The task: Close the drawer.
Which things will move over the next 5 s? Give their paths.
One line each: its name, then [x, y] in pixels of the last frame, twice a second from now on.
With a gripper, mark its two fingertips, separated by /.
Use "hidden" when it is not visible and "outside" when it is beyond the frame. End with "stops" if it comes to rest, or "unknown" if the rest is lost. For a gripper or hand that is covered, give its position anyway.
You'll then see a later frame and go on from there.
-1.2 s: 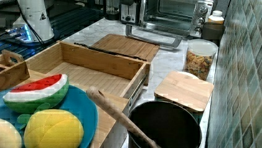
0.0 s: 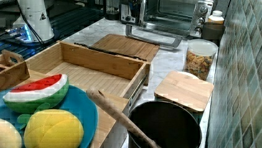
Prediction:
wooden drawer with black handle: [91, 72] [91, 72] [91, 72] [91, 72] [90, 73] [90, 73] [86, 78] [67, 98] [55, 111] [54, 112] [52, 114]
robot gripper: [132, 9]/[134, 9] [134, 23]/[137, 23] [130, 35]/[133, 36] [118, 45]/[121, 45] [113, 49]/[116, 50] [108, 54]/[111, 54] [102, 58]/[106, 58] [87, 72]/[91, 73] [77, 82]/[81, 83] [76, 83]/[80, 84] [74, 84]/[78, 85]

